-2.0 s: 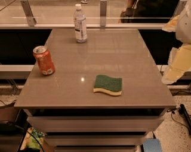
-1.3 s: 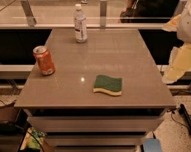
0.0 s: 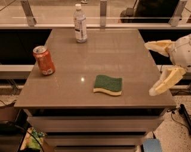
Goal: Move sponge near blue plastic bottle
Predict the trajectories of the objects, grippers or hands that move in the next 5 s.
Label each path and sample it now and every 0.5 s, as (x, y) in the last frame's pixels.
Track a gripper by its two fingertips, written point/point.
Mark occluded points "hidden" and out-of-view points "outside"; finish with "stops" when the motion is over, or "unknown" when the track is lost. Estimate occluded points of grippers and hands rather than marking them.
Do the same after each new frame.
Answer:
robot gripper: (146, 45)/(151, 93) (140, 50)/(143, 96) (133, 53)/(134, 96) (125, 57)/(123, 94) (125, 56)/(122, 92) (126, 58)/(120, 93) (125, 61)/(117, 97) (122, 65)/(115, 99) (117, 70)/(112, 99) (113, 74)/(110, 96) (112, 75)/(109, 92)

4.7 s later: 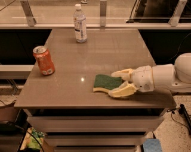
green and yellow sponge: (107, 85) (107, 83) (107, 83) (107, 80) (107, 68) (108, 57) (106, 50) (104, 45) (104, 42) (102, 41) (101, 40)
robot gripper: (112, 75)/(110, 94) (112, 75)/(109, 92) (112, 75)/(109, 91) (112, 72)/(109, 87) (113, 61)/(109, 75) (114, 51)/(109, 63) (113, 44)/(107, 55) (111, 39)/(105, 49) (110, 37)/(105, 46) (108, 36)/(103, 45) (107, 36)/(101, 44)

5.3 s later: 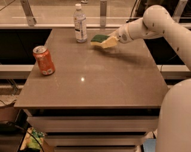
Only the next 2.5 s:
green and yellow sponge: (101, 41) (100, 43) (100, 45) stops
robot gripper: (107, 37)/(101, 45) (106, 39)/(100, 47) (105, 40)/(100, 48) (105, 40)/(99, 48) (108, 38)/(98, 51) (112, 36)/(97, 54)

